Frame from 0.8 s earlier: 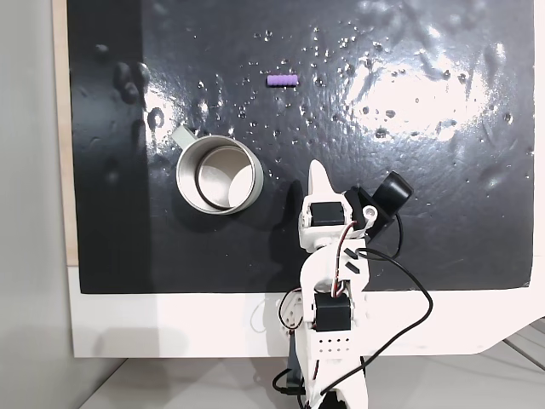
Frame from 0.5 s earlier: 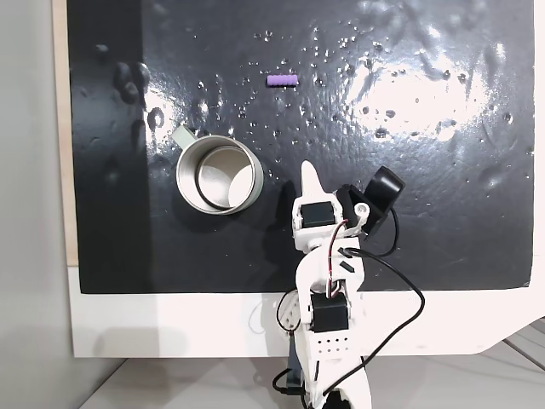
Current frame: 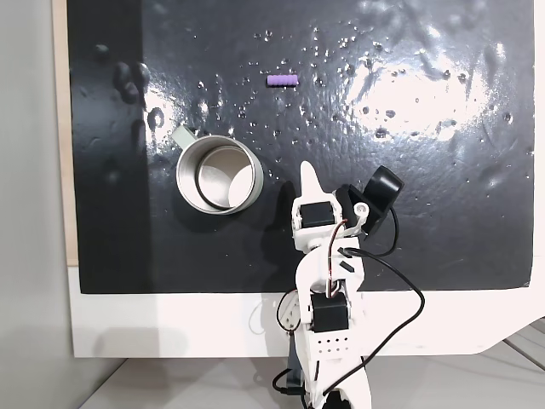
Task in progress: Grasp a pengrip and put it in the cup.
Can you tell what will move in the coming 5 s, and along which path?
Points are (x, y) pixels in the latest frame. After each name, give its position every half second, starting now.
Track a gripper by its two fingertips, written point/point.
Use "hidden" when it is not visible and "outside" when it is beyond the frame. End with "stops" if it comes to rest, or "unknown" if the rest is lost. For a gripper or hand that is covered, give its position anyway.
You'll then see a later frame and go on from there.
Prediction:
gripper: (313, 164)/(313, 164) (301, 158)/(301, 158) (291, 112)/(293, 87) (297, 86)/(299, 49) (289, 91)/(290, 60) (286, 95)/(286, 67) (288, 93)/(288, 91) (296, 47)/(296, 45) (251, 104)/(250, 102) (213, 173)/(212, 172) (214, 172)/(189, 138)

